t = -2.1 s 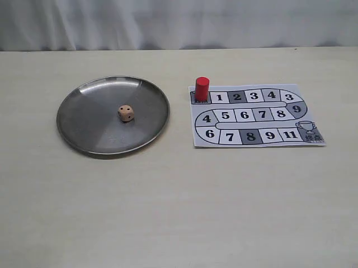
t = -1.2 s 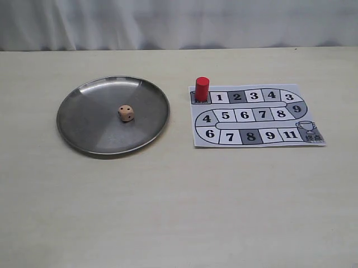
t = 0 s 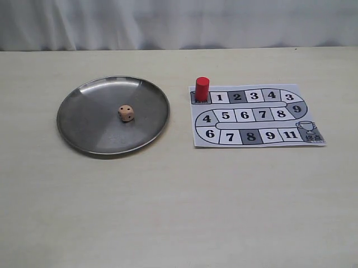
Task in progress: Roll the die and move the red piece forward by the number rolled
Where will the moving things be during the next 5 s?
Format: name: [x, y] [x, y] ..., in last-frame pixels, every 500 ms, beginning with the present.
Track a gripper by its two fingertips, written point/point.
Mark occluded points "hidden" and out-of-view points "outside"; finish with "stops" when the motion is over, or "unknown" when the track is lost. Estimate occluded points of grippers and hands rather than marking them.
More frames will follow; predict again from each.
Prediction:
wooden die: [126, 113] [126, 113] [126, 113] [126, 113] [126, 113] hidden [216, 59] [239, 115] [242, 138] stops
robot's right gripper: outside outside [305, 168]/[308, 168] [185, 119]/[206, 115] [119, 110]/[145, 98] [120, 110]/[133, 102] [213, 68]/[227, 64] [221, 97]/[251, 93] [222, 53]/[261, 49] [255, 40]/[258, 40] [257, 110]/[259, 110]

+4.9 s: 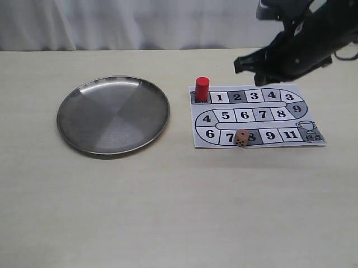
robot's right gripper: [257, 82]/[259, 82] [260, 142]/[262, 142] [258, 159]/[260, 159] [258, 158]/[260, 158] [258, 156]/[260, 155] [257, 157]/[259, 156] [245, 158]/[247, 158] [245, 158]/[247, 157] [247, 143]/[249, 142] [225, 105]/[252, 99] [201, 89]/[231, 83]

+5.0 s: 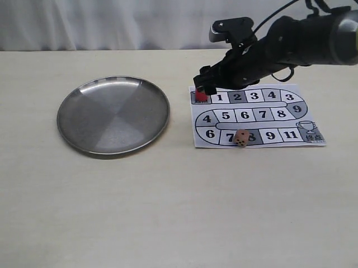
red cylindrical game piece: [202, 89] [202, 89] [202, 89] [202, 89] [207, 75] [228, 35] [224, 92] [222, 90] stops
robot's right gripper: [199, 88]/[230, 82] [184, 79]/[211, 72] [189, 92]/[202, 87] [189, 92]/[202, 87] [189, 92]/[202, 87] [218, 32]/[233, 29] [211, 95]/[224, 92] [206, 91]/[228, 86] outside outside [356, 121]/outside

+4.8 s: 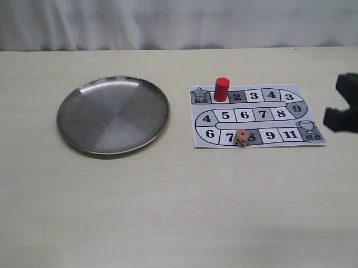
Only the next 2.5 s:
robot's right gripper: [341, 82]/[344, 81] outside outside outside outside outside

